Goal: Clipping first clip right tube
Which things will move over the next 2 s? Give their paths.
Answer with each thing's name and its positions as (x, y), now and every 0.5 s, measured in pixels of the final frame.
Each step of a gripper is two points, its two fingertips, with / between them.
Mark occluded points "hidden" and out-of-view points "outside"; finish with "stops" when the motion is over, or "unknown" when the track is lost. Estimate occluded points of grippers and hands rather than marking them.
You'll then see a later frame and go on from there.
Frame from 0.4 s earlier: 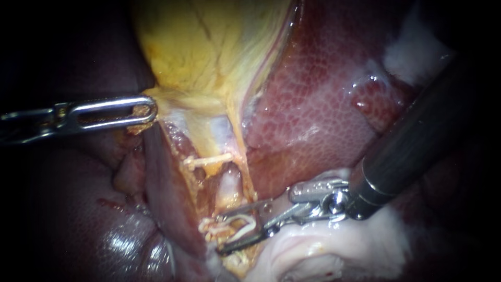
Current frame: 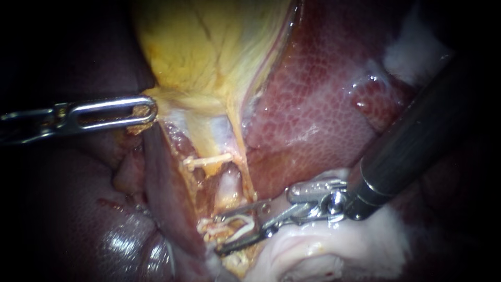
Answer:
white surgical clip: (236, 226) (268, 217) (278, 189) (259, 181) (252, 199)
yellow gallbladder with tubes: (215, 63) (205, 62) stops
left gripper: (156, 108)/(154, 113) (144, 106)/(142, 111) (139, 106)/(138, 111) stops
right gripper: (214, 215)/(216, 251) (244, 204)/(247, 241) (255, 177)/(257, 213) (234, 171)/(236, 205) (227, 189)/(229, 224)

